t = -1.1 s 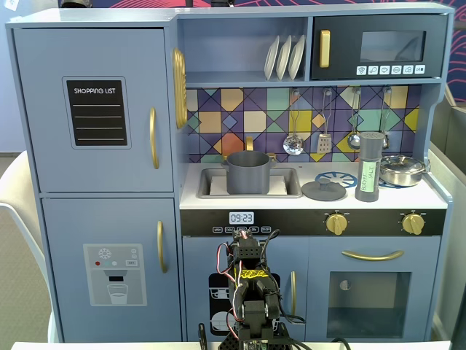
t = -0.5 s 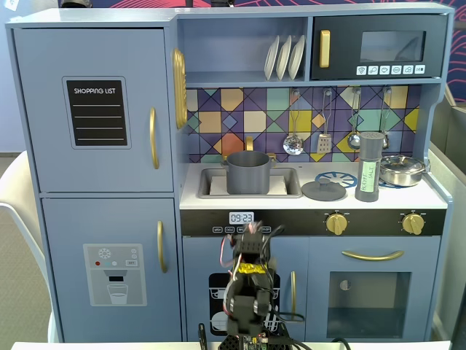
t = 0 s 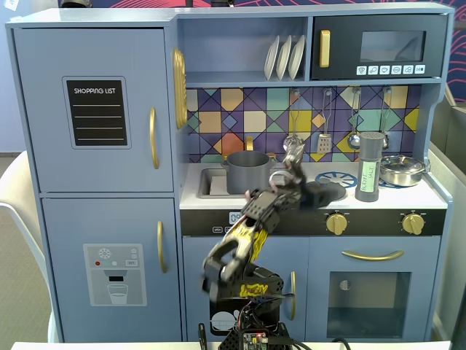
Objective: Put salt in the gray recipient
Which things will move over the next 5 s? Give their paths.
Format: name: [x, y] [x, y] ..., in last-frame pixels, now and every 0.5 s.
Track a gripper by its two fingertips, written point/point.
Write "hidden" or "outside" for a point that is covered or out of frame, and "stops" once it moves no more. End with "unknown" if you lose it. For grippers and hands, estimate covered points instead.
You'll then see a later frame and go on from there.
gray salt shaker with green label: [369, 167] [369, 167] [369, 167] [372, 165] [322, 134] [270, 122] [238, 118] [232, 114] [228, 110] [231, 110] [276, 122]
black robot gripper: [332, 190]/[339, 192] [362, 167]/[372, 168] [368, 162]/[391, 163] [370, 161]/[389, 163] [319, 125]/[332, 139] [272, 112]/[270, 129] [245, 109]/[231, 125] [242, 107]/[224, 121] [237, 103]/[219, 117] [238, 101]/[225, 118] [277, 113]/[277, 127]

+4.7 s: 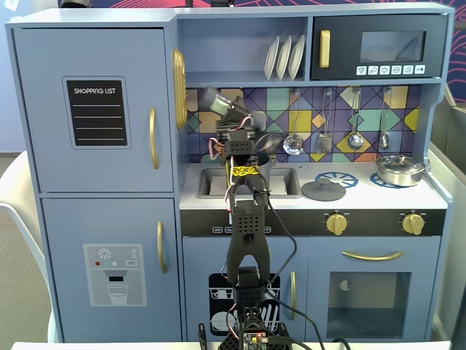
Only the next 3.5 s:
gray salt shaker with green label: [234, 112] [303, 128] [360, 145] [369, 163] [370, 167] stops
black robot gripper: [240, 101]/[229, 120] [303, 122]/[309, 131] [356, 142]/[376, 144] [366, 160]/[386, 163] [366, 169]/[389, 171] [334, 169]/[349, 172] [288, 203]/[297, 205] [240, 246]/[246, 246]

